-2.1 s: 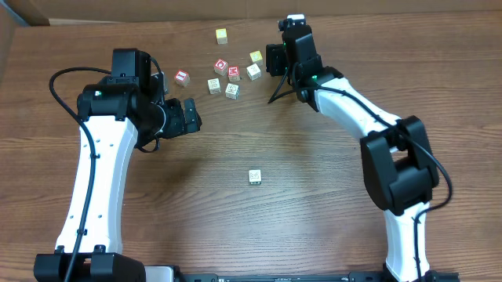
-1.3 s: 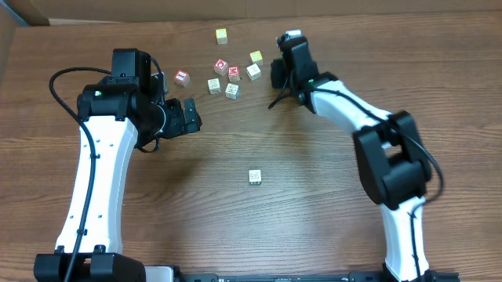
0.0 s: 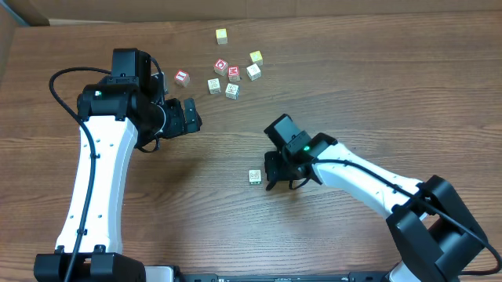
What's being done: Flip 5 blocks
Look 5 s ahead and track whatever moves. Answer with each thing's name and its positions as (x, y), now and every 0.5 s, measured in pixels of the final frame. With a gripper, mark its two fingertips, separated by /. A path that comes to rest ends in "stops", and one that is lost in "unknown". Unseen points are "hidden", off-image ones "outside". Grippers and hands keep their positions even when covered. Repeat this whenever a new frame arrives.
green letter block: hidden hidden (276, 172) (274, 173) (272, 174) (269, 175) (266, 175) (264, 176) stops
robot's right gripper: (269, 171)/(278, 170) (268, 168)/(281, 167) (273, 162)/(289, 163) (294, 162)/(294, 162) (280, 171)/(280, 171) (277, 173)/(278, 173) (276, 171)/(276, 171) (273, 173)/(274, 174) (269, 176)/(271, 176) (268, 153)/(268, 153) (265, 164)/(265, 164)

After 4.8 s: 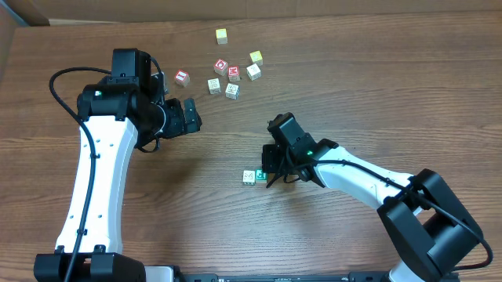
robot's right gripper: (266, 160)/(266, 160) (264, 166)/(264, 166) (261, 166)/(262, 166) (250, 142)/(250, 142) (242, 172)/(242, 172) (242, 195)/(242, 195) (246, 191)/(246, 191) (247, 190)/(247, 190) (247, 189)/(247, 189) stops

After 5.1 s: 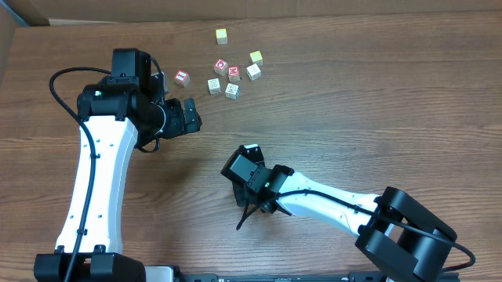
robot's right gripper: (248, 187)/(248, 187) (255, 171)/(255, 171) (274, 174)/(274, 174) (266, 173)/(266, 173) (274, 154)/(275, 154) (280, 100)/(302, 99) (262, 54)/(285, 51) (229, 83)/(251, 79) (229, 87)/(247, 87) (239, 86)/(256, 86) (222, 81)/(240, 82)

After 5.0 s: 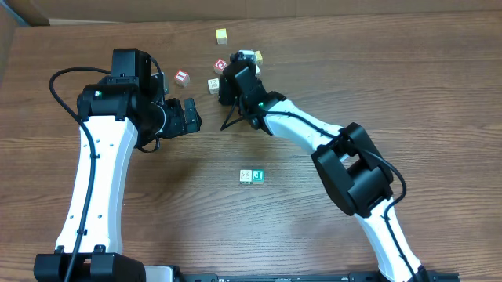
white block with yellow face: hidden hidden (246, 91) hidden hidden hidden hidden hidden (281, 180) (278, 179) (277, 173)
robot's right gripper: (222, 83)/(240, 83) (235, 94)/(250, 95) (239, 76)/(263, 74) (233, 85)/(255, 85) (240, 90)/(253, 91) (245, 88)/(254, 89) (253, 113)/(261, 113) (275, 150)/(285, 150) (275, 181)/(285, 180) (270, 182)/(285, 181) (274, 171)/(290, 172)

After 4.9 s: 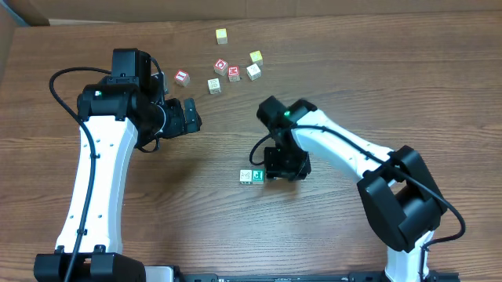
robot's left gripper: (158, 134)/(197, 122) (158, 134)/(197, 122) (158, 134)/(197, 122) (158, 134)/(197, 122) (158, 134)/(197, 122) (158, 134)/(197, 122) (158, 134)/(197, 122) (171, 121)/(200, 110) (214, 129)/(227, 127) (201, 79)/(229, 73) (202, 82)/(221, 78)
robot's right gripper: (271, 180)/(287, 181) (292, 155)/(292, 155) (285, 160)/(285, 160) (275, 172)/(276, 172) (277, 176)/(279, 177) (283, 165)/(284, 165) (314, 124)/(344, 133) (339, 116)/(371, 131) stops

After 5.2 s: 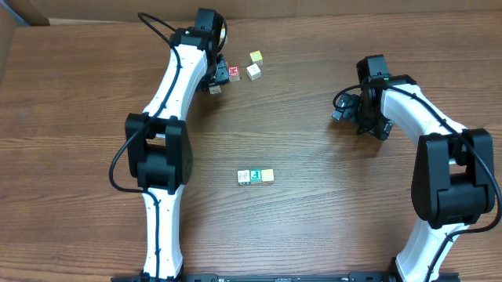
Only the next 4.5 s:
cream picture block: (214, 86) hidden (214, 86) (215, 87) (213, 85) (209, 83) (207, 100) (207, 146) (218, 181) hidden
robot's left gripper: (201, 86)/(219, 81) (209, 91)/(223, 87) (208, 81)/(222, 77) (208, 87)/(220, 84) (211, 86)/(219, 84) (204, 76)/(210, 75) (215, 78)/(221, 77) (197, 140)/(203, 139) (213, 179)/(220, 178) (222, 184)/(230, 183)

